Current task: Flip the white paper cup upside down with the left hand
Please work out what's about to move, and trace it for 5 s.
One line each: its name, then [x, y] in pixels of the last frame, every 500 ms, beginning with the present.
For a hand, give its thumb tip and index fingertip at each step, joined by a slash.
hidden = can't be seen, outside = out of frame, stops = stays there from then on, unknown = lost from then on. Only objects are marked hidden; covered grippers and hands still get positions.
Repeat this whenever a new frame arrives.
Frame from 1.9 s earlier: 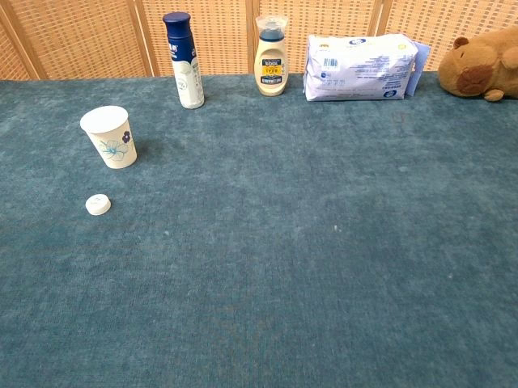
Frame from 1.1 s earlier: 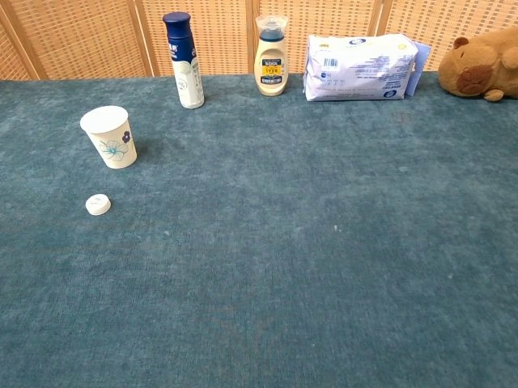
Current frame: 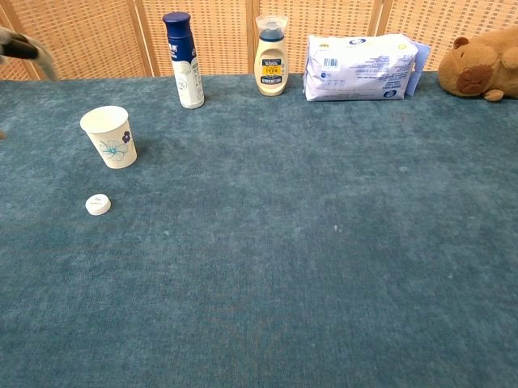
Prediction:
white paper cup with flower print: [111, 137] [111, 137] [111, 137] [111, 137] [111, 137] [111, 138] [112, 138] [111, 138] [119, 138] [122, 148] [108, 163]
left robot hand: [3, 136]/[54, 78] [61, 141]/[105, 94] [79, 146]/[118, 100] [79, 144]/[112, 99] [91, 148]/[121, 103] [97, 144]/[125, 101] [98, 143]/[129, 106] [97, 142]/[121, 115] [104, 140]/[118, 116] [105, 151]/[121, 122] [93, 160]/[118, 128]

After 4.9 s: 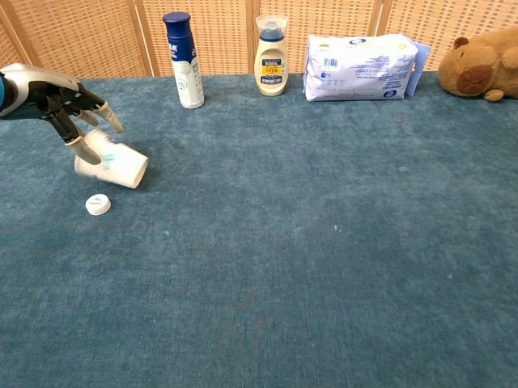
white paper cup with flower print: [110, 161] [99, 171] [97, 173] [96, 174] [96, 174] [89, 164] [91, 151] [89, 160] [94, 170] [99, 182] [95, 190]
left robot hand: [99, 162]/[121, 131] [70, 149]/[104, 114] [75, 166]/[115, 131] [95, 186]/[132, 152] [102, 196]/[137, 165] [97, 186]/[128, 162] [102, 165]/[128, 138] [97, 162]/[118, 130] [98, 167]/[117, 135] [102, 179]/[121, 146] [98, 188]/[118, 155]

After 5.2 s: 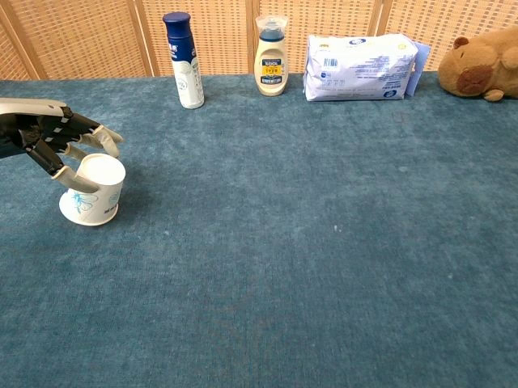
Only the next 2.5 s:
white paper cup with flower print: [93, 191] [80, 196] stops
left robot hand: [97, 189]/[117, 156] [75, 175]/[109, 123] [45, 120]/[75, 57] [23, 69]/[44, 12] outside outside

